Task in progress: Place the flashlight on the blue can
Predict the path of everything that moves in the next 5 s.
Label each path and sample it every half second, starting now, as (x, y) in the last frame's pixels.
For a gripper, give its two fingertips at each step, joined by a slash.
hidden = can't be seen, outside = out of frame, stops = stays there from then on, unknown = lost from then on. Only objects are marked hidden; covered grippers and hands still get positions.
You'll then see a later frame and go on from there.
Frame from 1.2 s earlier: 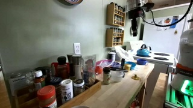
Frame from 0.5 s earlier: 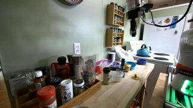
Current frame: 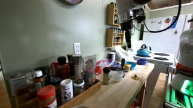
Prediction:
black flashlight: (123, 64) (123, 64) (123, 64) (122, 64) (125, 57) (129, 47) (118, 42) (115, 41) (113, 41) (114, 44) (113, 46)
gripper: (129, 45)/(129, 48) (125, 53)/(123, 56) (126, 59)/(125, 62) (124, 61)/(123, 62) (127, 53)/(126, 54) (134, 38)/(134, 39) (122, 35)/(120, 36) (118, 34)/(117, 34) (116, 35)/(116, 35) (116, 38)/(116, 38) (116, 40)/(116, 40)

